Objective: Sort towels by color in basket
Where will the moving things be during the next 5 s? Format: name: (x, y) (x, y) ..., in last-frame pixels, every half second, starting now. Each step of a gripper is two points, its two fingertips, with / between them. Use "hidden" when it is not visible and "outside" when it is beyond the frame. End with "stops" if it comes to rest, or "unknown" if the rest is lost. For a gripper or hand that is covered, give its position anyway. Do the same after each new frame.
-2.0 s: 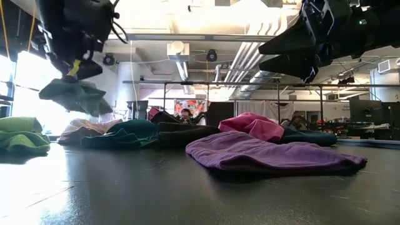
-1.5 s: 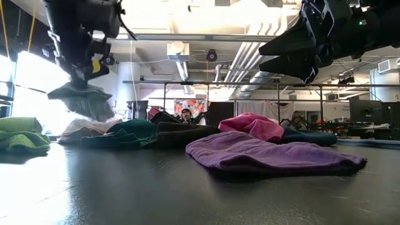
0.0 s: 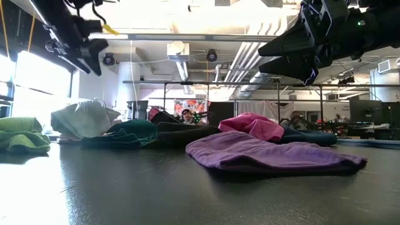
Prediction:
left gripper: (88, 73)/(100, 76) (119, 53)/(129, 50) (143, 66)/(153, 64) (168, 79)/(177, 77) (202, 101)/(212, 96) (195, 94)/(201, 90) (190, 84)/(194, 81) (188, 69)/(192, 65) (161, 68)/(168, 61) (150, 69)/(157, 61) (150, 80)/(156, 73)
right gripper: (258, 51)/(258, 68) (257, 53)/(258, 69) (256, 53)/(258, 70) (256, 54)/(258, 71) (256, 56)/(258, 72) (256, 55)/(258, 72) (257, 55)/(258, 72) (260, 62)/(261, 80) (262, 75)/(264, 90) (267, 81)/(272, 93) (288, 109)/(298, 112)

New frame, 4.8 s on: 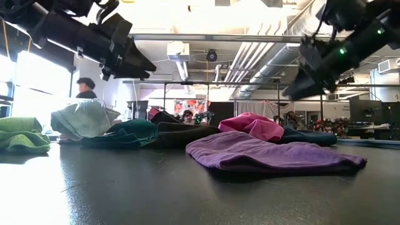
navy blue towel: (304, 137) (304, 137) (300, 118) (296, 98) (306, 73) (359, 32) hidden hidden hidden hidden hidden
left gripper: (149, 76)/(156, 69) (150, 86)/(157, 79) (152, 84)/(158, 77) (154, 82)/(160, 74) (155, 80)/(161, 71) (155, 77)/(161, 67) (156, 75)/(162, 65) (158, 70)/(163, 60) stops
right gripper: (281, 94)/(291, 99) (299, 131)/(308, 132) (297, 101)/(304, 103) (295, 71)/(300, 75) (294, 47)/(298, 52) outside outside outside outside outside outside

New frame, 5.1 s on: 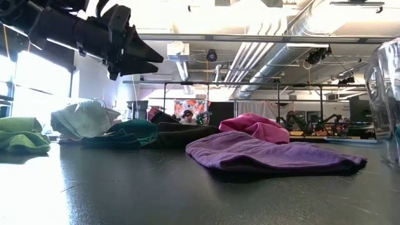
clear plastic bin: (386, 101) (386, 101) (389, 110) (392, 112) (391, 101) (395, 88) hidden hidden hidden hidden hidden
right gripper: outside (338, 57)/(342, 58) (336, 50)/(363, 60) (333, 43)/(384, 61) outside (326, 93)/(356, 114) (353, 83)/(390, 99) (334, 73)/(383, 85) (304, 49)/(349, 65) (283, 42)/(297, 56) (234, 132)/(239, 135)

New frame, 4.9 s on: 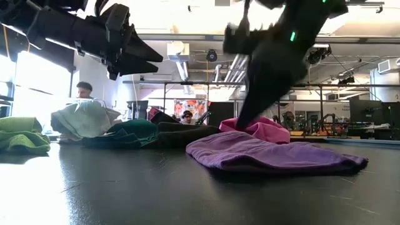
purple towel: (273, 154) (261, 154) (286, 151) hidden hidden hidden hidden hidden hidden hidden hidden
left gripper: (158, 69)/(163, 60) (157, 72)/(162, 62) (157, 72)/(162, 62) (157, 72)/(162, 62) (157, 72)/(162, 62) (157, 72)/(162, 62) (157, 72)/(162, 61) (149, 83)/(154, 74) (138, 97)/(143, 91) (128, 110)/(132, 107) (59, 122)/(65, 121)
right gripper: (236, 127)/(241, 129) (226, 151)/(235, 154) (254, 147)/(262, 150) outside outside outside (356, 16)/(361, 19) (308, 43)/(312, 47) (247, 77)/(251, 82) (186, 112)/(190, 117) (176, 120)/(180, 129)

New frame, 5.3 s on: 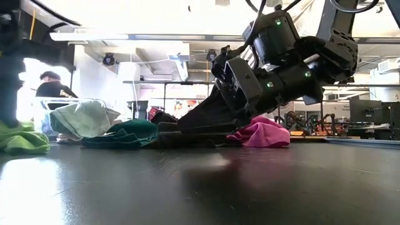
pale mint towel: (84, 119) (84, 119) (84, 119) (84, 119) (84, 122) (84, 122) (80, 127) stops
lime green towel: (21, 137) (24, 139) (114, 41) (93, 66) (93, 99) (94, 109) (87, 117) stops
left gripper: (9, 129)/(16, 128) (3, 141)/(12, 137) (110, 7)/(114, 6) (94, 49)/(98, 47) (95, 89)/(100, 88) (97, 87)/(106, 85) (88, 112)/(95, 111) (87, 111)/(93, 110) (88, 94)/(95, 90) (74, 69)/(82, 65) outside

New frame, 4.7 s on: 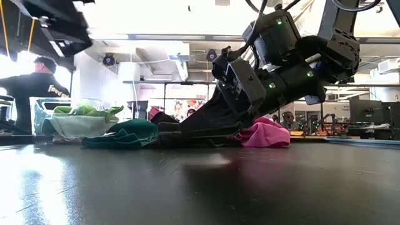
white towel: hidden hidden hidden hidden hidden (91, 81) (96, 102) (94, 108) stops
left gripper: (64, 57)/(73, 53) outside outside outside outside (102, 63)/(105, 62) (105, 90)/(109, 90) (97, 98)/(100, 98) (95, 93)/(100, 93) (96, 89)/(102, 90) (97, 86)/(104, 87)

